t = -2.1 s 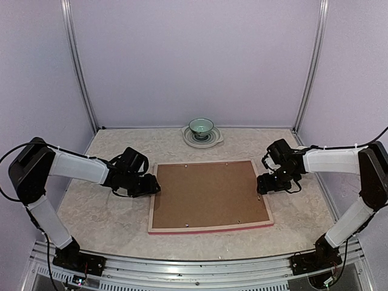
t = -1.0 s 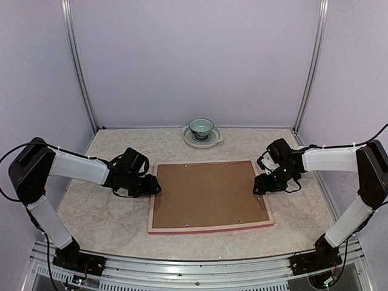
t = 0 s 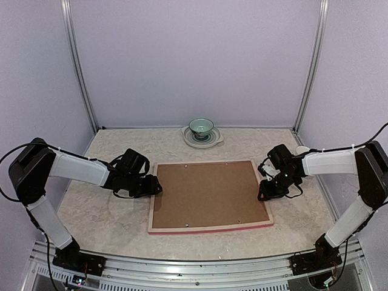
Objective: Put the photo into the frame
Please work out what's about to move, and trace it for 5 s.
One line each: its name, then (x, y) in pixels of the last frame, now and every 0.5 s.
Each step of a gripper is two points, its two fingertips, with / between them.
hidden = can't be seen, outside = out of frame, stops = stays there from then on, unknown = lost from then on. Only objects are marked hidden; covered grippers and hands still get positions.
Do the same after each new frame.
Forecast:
robot's left gripper: (150, 192)/(162, 190) (150, 192)/(162, 190) (150, 192)/(162, 190) (150, 193)/(161, 190) (139, 182)/(160, 178) (157, 168)/(179, 177) (193, 184)/(208, 208) (206, 206)/(213, 229) (206, 219)/(209, 235) (207, 225)/(208, 232) (209, 228)/(209, 231)
robot's right gripper: (259, 198)/(265, 197) (260, 198)/(265, 197) (261, 198)/(265, 197) (257, 198)/(269, 196) (254, 181)/(274, 178) (256, 179)/(276, 177) (260, 174)/(280, 173) (262, 177)/(282, 176) stops

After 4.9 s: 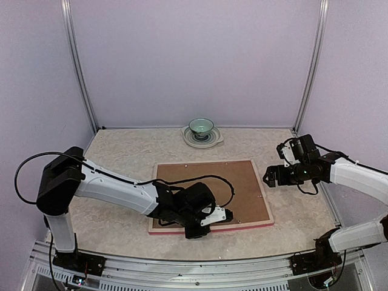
pink picture frame with photo: (209, 193) (209, 193) (208, 190) (208, 189) (208, 188) (209, 186) (209, 185) (209, 184) (211, 185) stops
robot's left gripper: (209, 228)/(209, 231) (209, 227)/(209, 230) (210, 219)/(211, 222) (210, 218)/(211, 221) (210, 218)/(211, 221) (210, 216)/(211, 219) (211, 207)/(214, 219) (214, 196)/(222, 224) (213, 193)/(220, 220) (215, 202)/(218, 222) (218, 205)/(219, 213)
robot's right gripper: (264, 179)/(285, 178) (266, 174)/(286, 175) (264, 186)/(280, 192) (258, 194)/(270, 204) (259, 197)/(266, 209) (265, 197)/(267, 204) (267, 196)/(268, 200) (269, 194)/(269, 197) stops

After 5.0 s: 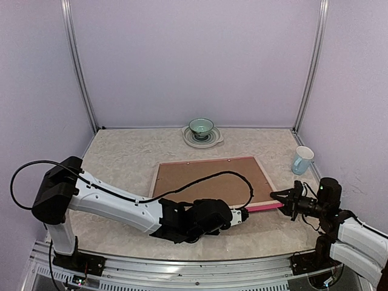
pink picture frame with photo: (213, 186) (213, 187) (212, 178) (212, 177) (207, 169) (194, 152) (181, 144) (177, 150) (177, 160) (178, 171) (179, 181)
robot's left gripper: (218, 205)/(219, 213) (220, 204)/(220, 210) (225, 186)/(226, 192) (230, 179)/(232, 186) (222, 167)/(225, 173) (202, 134)/(207, 139) (188, 115)/(194, 116) (165, 114)/(170, 112) (156, 126)/(160, 123) (153, 143)/(157, 140) (152, 153)/(154, 150)
robot's right gripper: (271, 195)/(271, 199) (273, 188)/(271, 202) (279, 169)/(283, 189) (289, 161)/(295, 181) (299, 154)/(307, 175) (298, 154)/(307, 174) (295, 157)/(304, 176) (290, 161)/(299, 180) (289, 162)/(298, 181) (287, 163)/(296, 182) (280, 165)/(288, 183)

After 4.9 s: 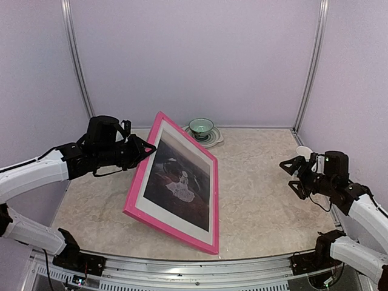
pink picture frame with photo: (179, 180) (182, 183) (186, 184) (190, 186) (194, 188) (196, 191) (198, 196) (198, 202) (201, 196) (202, 194) (200, 197)
robot's left gripper: (152, 152)/(155, 149) (151, 158)/(154, 155) (155, 162)/(157, 159) (157, 167)/(160, 164) (160, 172)/(162, 169) (162, 177)/(164, 174) (162, 186)/(165, 183) (159, 200)/(166, 194) (164, 192)/(175, 185) (164, 191)/(179, 181) (157, 191)/(174, 181)
robot's right gripper: (281, 164)/(289, 182) (270, 171)/(279, 189) (253, 183)/(266, 197) (242, 183)/(257, 195) (236, 188)/(252, 198) (232, 185)/(247, 195) (228, 185)/(243, 194) (225, 184)/(240, 193) (226, 180)/(242, 189) (227, 177)/(243, 186) (226, 171)/(242, 180)

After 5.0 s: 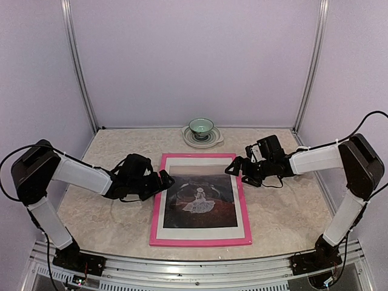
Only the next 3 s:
robot's left gripper: (156, 191)/(173, 181) (141, 183)/(161, 174) (121, 156)/(142, 149) (80, 139)/(100, 129) (64, 144)/(84, 134) stops
robot's right gripper: (226, 171)/(242, 180) (232, 161)/(248, 168) (255, 144)/(275, 142) (280, 141)/(304, 138) (298, 139)/(321, 137) (305, 136)/(328, 134) (311, 137)/(334, 136)

